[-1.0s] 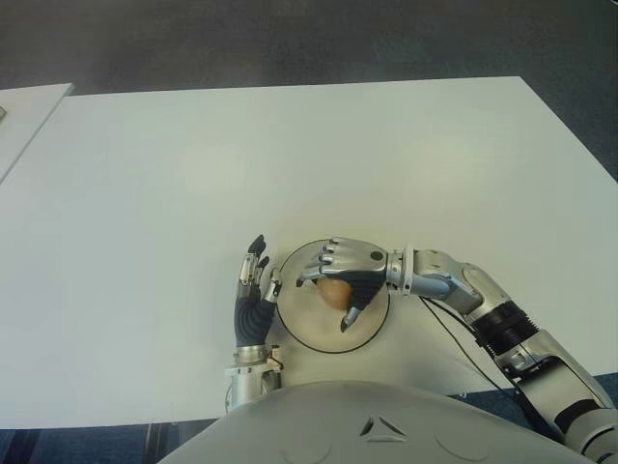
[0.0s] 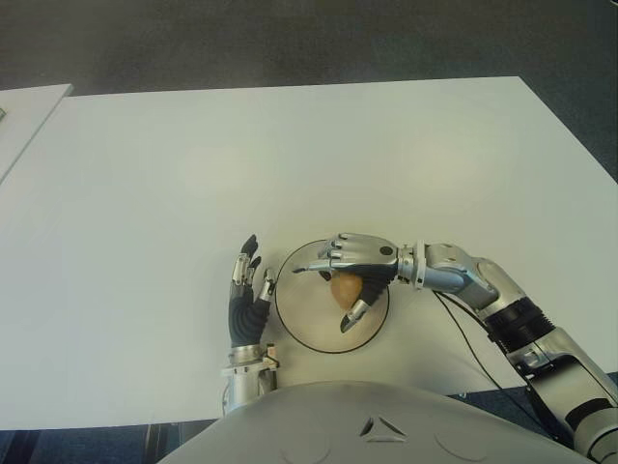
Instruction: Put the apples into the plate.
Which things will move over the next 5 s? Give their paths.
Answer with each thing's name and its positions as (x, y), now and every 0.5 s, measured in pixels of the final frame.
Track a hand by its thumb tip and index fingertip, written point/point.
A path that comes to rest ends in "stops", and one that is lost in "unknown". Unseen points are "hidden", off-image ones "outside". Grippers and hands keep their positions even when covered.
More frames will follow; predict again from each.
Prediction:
red-orange apple with blue sticker: (353, 285) (362, 301) (363, 306) (365, 297) (364, 297) (361, 304) (357, 300) (359, 301) stops
left robot hand: (270, 269)/(254, 236) (264, 268)/(248, 235) (262, 267)/(246, 235) (260, 267)/(244, 235) (255, 267)/(240, 236) (249, 268)/(234, 237) (237, 269)/(221, 237) (236, 267)/(221, 235) (239, 266)/(225, 234) (243, 268)/(229, 239) (249, 274)/(235, 246)
right robot hand: (343, 331)/(294, 271) (339, 320)/(292, 255) (330, 290)/(294, 224) (338, 261)/(312, 200) (384, 231)/(360, 187) (457, 201)/(430, 182) (454, 228)/(445, 201) (433, 236)/(434, 203) (413, 242)/(420, 204) (403, 250)/(414, 210) (398, 256)/(411, 218)

